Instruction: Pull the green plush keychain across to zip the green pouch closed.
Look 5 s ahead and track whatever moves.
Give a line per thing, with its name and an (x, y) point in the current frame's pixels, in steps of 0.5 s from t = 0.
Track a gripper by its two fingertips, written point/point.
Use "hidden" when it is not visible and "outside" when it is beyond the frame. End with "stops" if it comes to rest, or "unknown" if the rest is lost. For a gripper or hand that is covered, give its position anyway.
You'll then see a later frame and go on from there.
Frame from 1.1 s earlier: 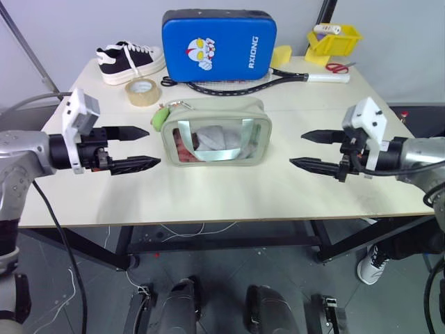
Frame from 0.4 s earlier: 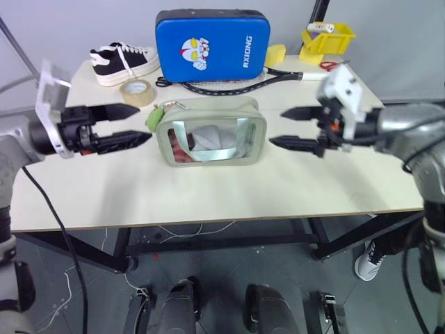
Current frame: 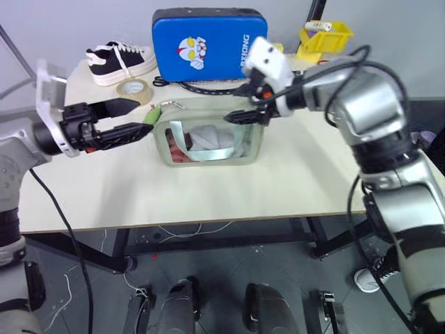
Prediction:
green pouch with clear window: (209, 132) (215, 135) (229, 145) (232, 150) (235, 150) (237, 150) (236, 149) (235, 149) (236, 148) (241, 148) (243, 148)
green plush keychain: (154, 116) (158, 120) (170, 130) (174, 136) (176, 135) (176, 129) (201, 122) (224, 120) (227, 121) (244, 120) (331, 120)
left gripper: (140, 104)/(154, 127) (145, 112)/(157, 136) (149, 115)/(161, 140) (152, 120)/(164, 145) (160, 124)/(172, 146) (169, 127)/(176, 137) (190, 118)/(198, 133) (199, 122)/(209, 140) (186, 143)/(191, 147) stops
right gripper: (232, 93)/(223, 118) (227, 113)/(221, 126) (240, 124)/(235, 137) (257, 133)/(256, 149) (275, 134)/(272, 146) (277, 134)/(273, 141) (277, 133)/(273, 140) (276, 123)/(270, 139) (277, 107)/(267, 138) (245, 112)/(240, 130) (333, 118)/(338, 126)

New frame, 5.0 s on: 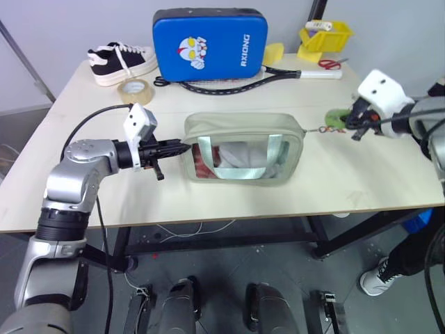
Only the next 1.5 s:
green pouch with clear window: (243, 148) (241, 156) (236, 158) (232, 159)
green plush keychain: (337, 120) (323, 148) (302, 165) (289, 175)
left gripper: (187, 143)/(191, 147) (183, 141)/(190, 153) (175, 137)/(187, 159) (170, 135)/(184, 162)
right gripper: (339, 118)/(344, 125) (341, 128)/(337, 141) (340, 122)/(326, 144) (339, 119)/(320, 145)

